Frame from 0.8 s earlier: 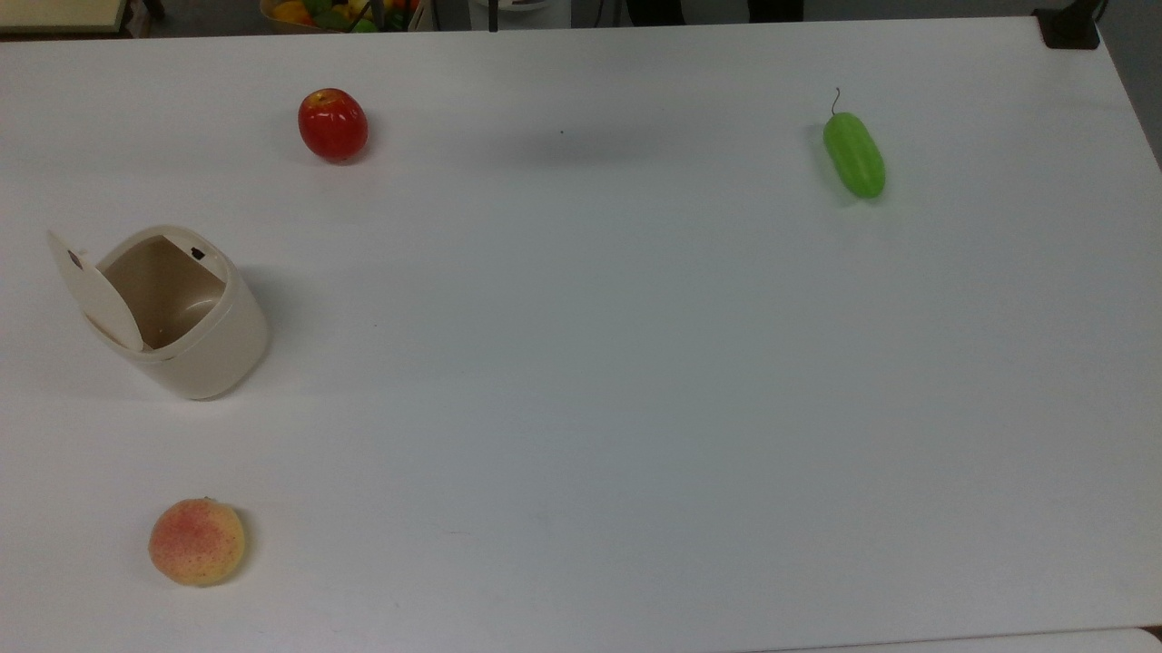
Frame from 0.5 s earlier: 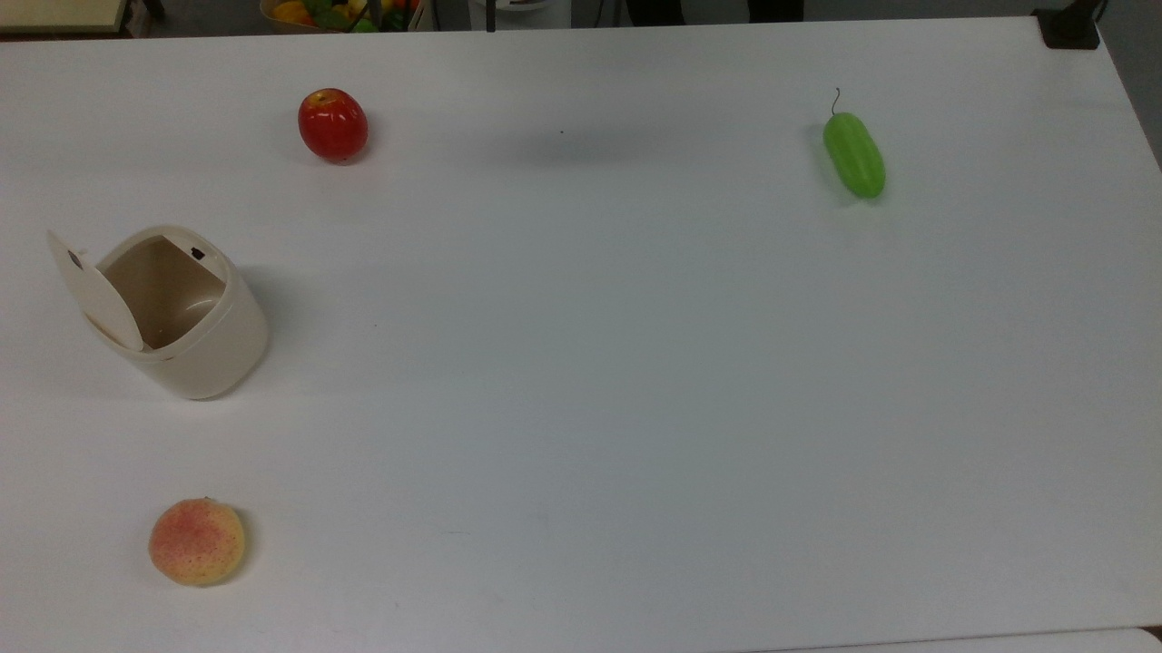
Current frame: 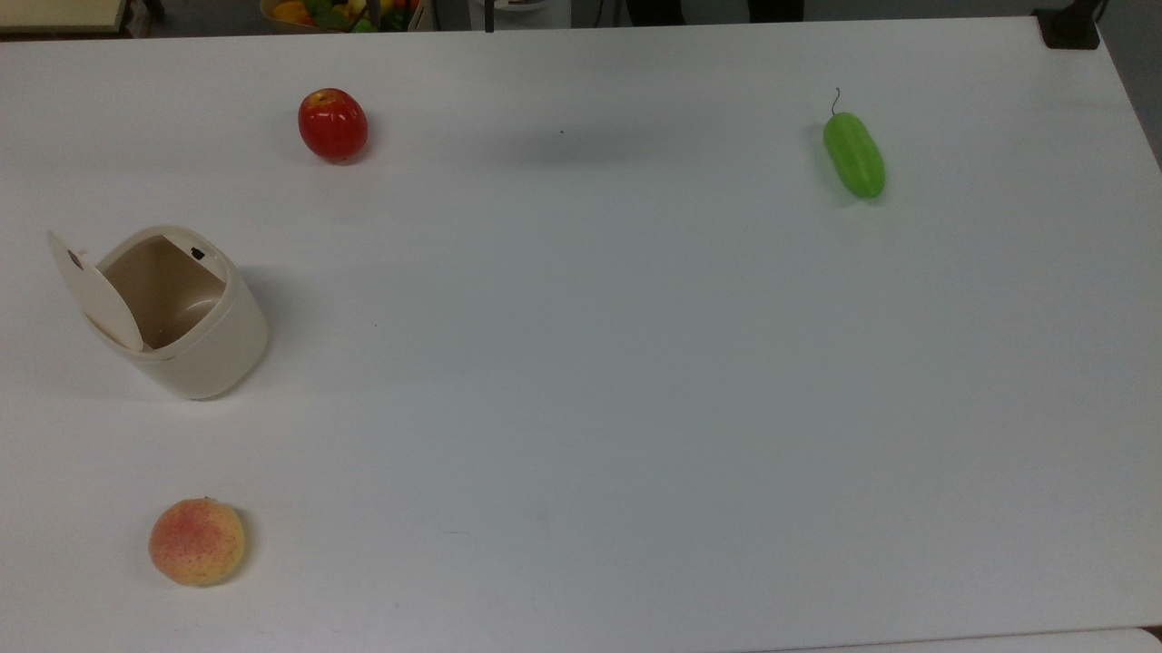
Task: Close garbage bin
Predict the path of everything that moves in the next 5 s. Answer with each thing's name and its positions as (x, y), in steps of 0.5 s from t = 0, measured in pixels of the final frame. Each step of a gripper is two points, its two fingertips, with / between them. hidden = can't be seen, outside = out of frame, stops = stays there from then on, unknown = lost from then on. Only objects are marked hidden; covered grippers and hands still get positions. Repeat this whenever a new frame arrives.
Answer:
white garbage bin lid: (98, 294) (98, 294) (98, 294) (98, 294) (98, 294) (98, 294) (98, 294) (98, 294) (106, 295) (133, 291) (148, 290)
gripper: (382, 16)/(487, 21) (394, 23)/(477, 27) (436, 32)/(437, 32) (404, 36)/(405, 36) (281, 95)/(282, 95) (122, 156)/(123, 157) (27, 193)/(28, 193) (22, 249)/(23, 250) (50, 266)/(50, 266) (109, 261)/(109, 261) (155, 254)/(156, 255)

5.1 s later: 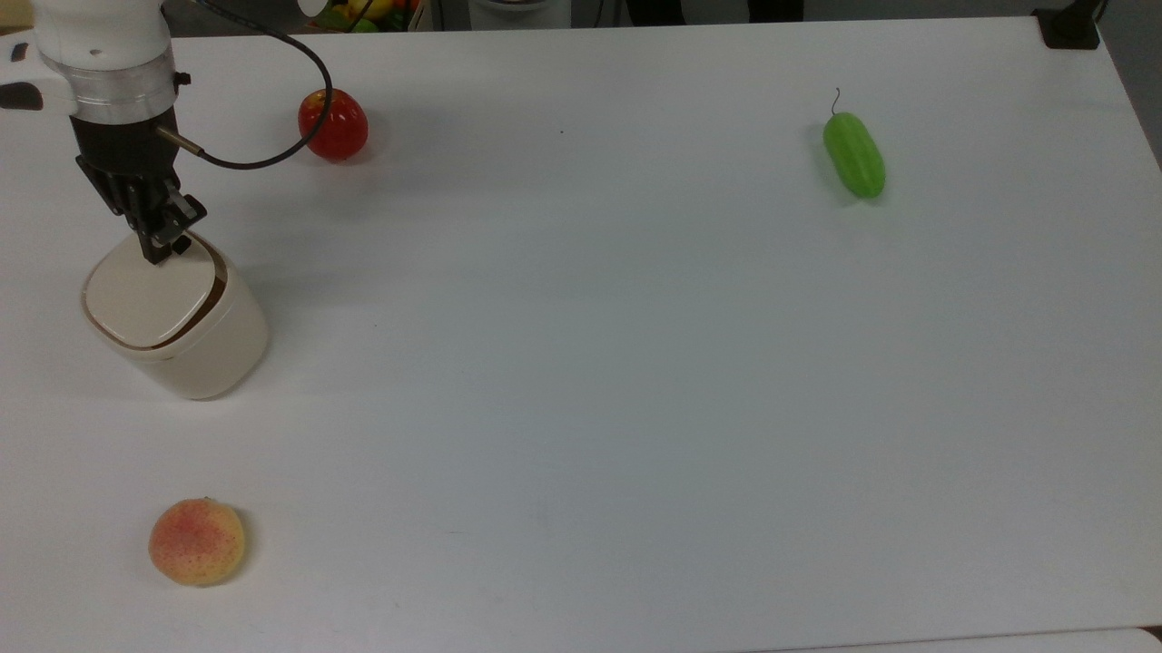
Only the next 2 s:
gripper: (158, 254)/(158, 255) (170, 259)/(171, 260) (168, 259)/(169, 260) (195, 249)/(195, 249) (378, 182)/(379, 183)

